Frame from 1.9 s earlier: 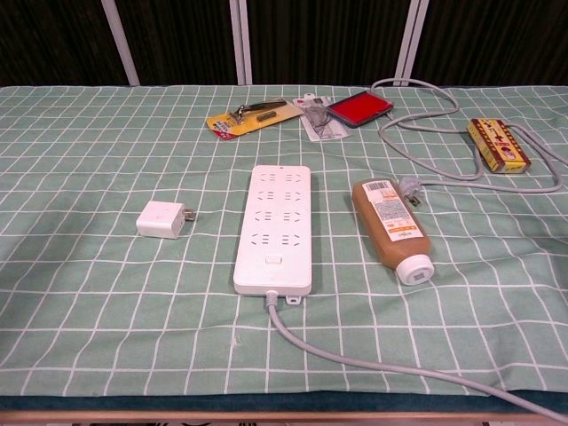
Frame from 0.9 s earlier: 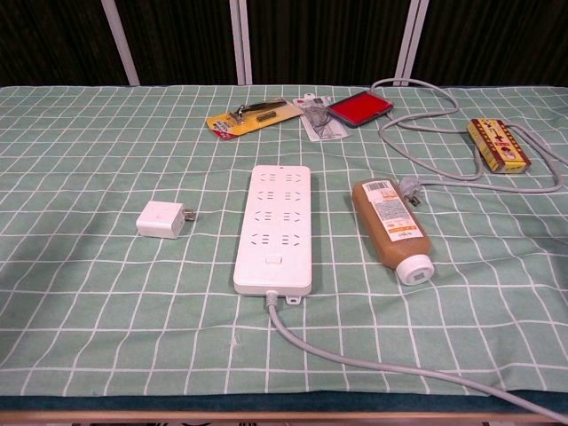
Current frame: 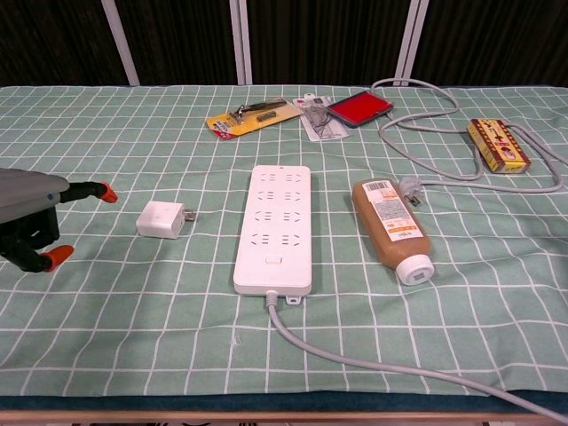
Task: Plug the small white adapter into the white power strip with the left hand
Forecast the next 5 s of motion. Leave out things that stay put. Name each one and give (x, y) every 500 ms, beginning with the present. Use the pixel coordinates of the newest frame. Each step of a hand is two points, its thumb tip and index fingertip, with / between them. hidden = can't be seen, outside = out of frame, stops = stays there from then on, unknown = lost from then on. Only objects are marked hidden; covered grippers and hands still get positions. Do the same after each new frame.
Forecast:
small white adapter: (162, 219) (162, 219) (157, 223) (152, 230) (149, 234) (158, 235) (183, 238) (194, 240) stops
left robot hand: (73, 248)/(115, 200) (106, 258)/(144, 214) (104, 276)/(144, 231) (90, 273)/(132, 226) (74, 261)/(116, 216) (91, 264)/(130, 220) (131, 261)/(171, 216) (140, 256)/(186, 186) (143, 252)/(190, 188) (159, 243)/(200, 206) (178, 246)/(209, 220)

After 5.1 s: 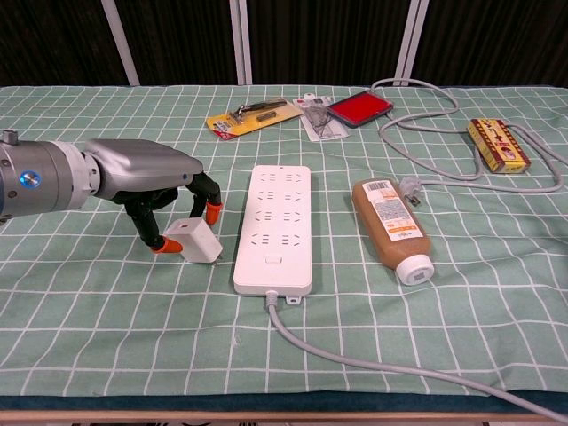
small white adapter: (194, 240) (195, 241) (207, 157) (226, 149) (247, 154) (248, 165) (254, 171) (257, 175) (257, 178) stops
left robot hand: (182, 248)/(210, 223) (191, 246)/(209, 226) (202, 163)/(219, 142) (225, 154)/(240, 135) (247, 160)/(263, 141) (249, 169)/(264, 151) (256, 175)/(271, 157) (259, 180)/(275, 163) (258, 183)/(274, 166) (259, 188)/(275, 171) (259, 192)/(275, 174)

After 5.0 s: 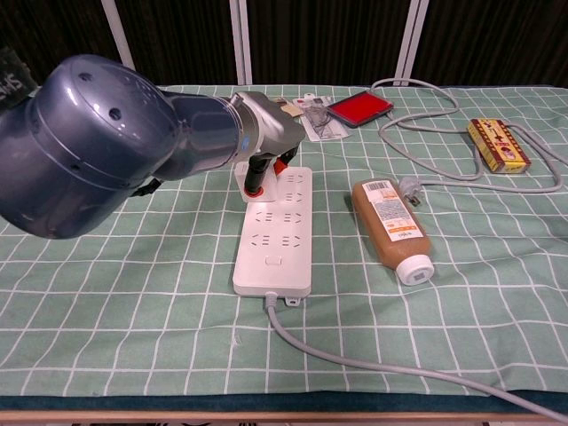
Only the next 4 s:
left robot hand: (259, 192)/(275, 174) (225, 179)/(281, 119) (284, 140)/(272, 114) (311, 148)/(286, 126) (312, 165)/(287, 145) (320, 174)/(296, 154) (328, 179)/(303, 158) (318, 168)/(301, 141) (274, 114)/(287, 64)

